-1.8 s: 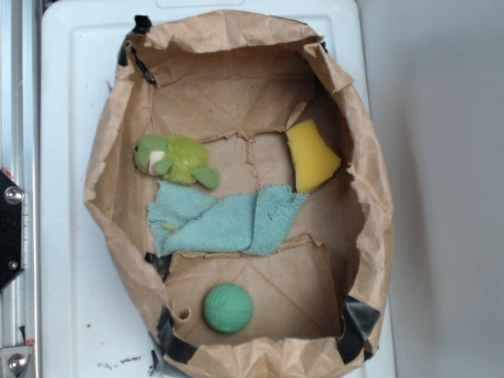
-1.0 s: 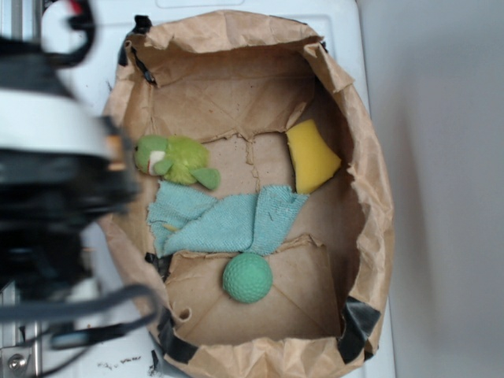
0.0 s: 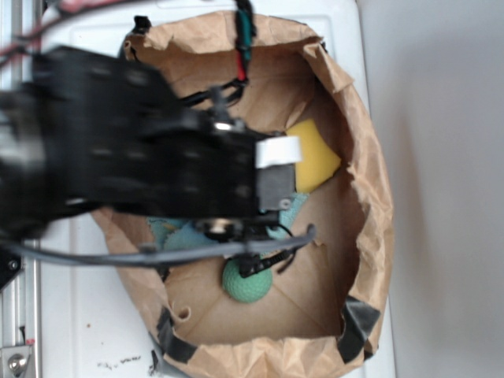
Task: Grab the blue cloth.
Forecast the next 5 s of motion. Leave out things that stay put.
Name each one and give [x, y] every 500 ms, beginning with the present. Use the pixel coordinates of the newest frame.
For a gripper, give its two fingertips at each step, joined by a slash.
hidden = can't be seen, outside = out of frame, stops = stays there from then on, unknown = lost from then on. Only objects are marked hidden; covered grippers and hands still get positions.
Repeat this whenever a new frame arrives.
blue cloth: [224, 220] hidden hidden [232, 230] [234, 232] [236, 234] [239, 237] stops
green ball: [247, 277] [244, 285] [242, 291] [241, 301] [241, 296] [240, 298] [237, 307] [234, 311] stops
robot gripper: [232, 146]/[235, 240] [235, 157]/[237, 250] [237, 165]/[238, 257] [241, 189]/[238, 257] [248, 215]/[244, 247] [246, 221]/[243, 241] [239, 216]/[237, 239] [229, 204]/[226, 239] [227, 179]/[224, 256] [249, 166]/[242, 275] [274, 169]/[265, 272]

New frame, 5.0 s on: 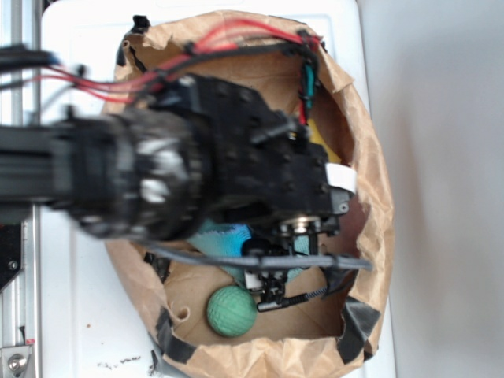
green ball: [232, 312] [240, 308] [241, 306] [237, 307] [229, 313] stops
robot gripper: [274, 169]/[265, 272] [284, 181]/[273, 270] [287, 199]/[278, 260] [284, 222]/[279, 248] [274, 232]/[270, 252] [270, 227]/[267, 249] [272, 214]/[269, 239] [281, 194]/[274, 257] [289, 200]/[280, 290] [300, 222]/[289, 315] [317, 241]/[306, 319]

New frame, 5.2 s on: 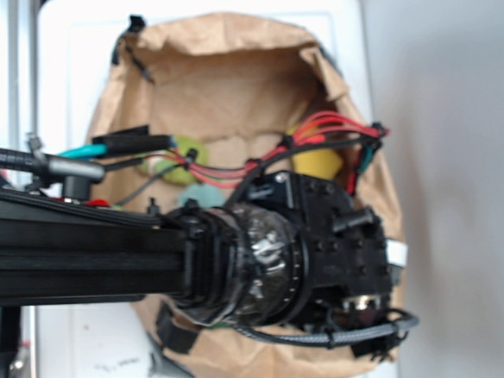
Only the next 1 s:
robot gripper: [324, 248]/[313, 319] [322, 275]/[317, 299] [290, 282]/[287, 302]

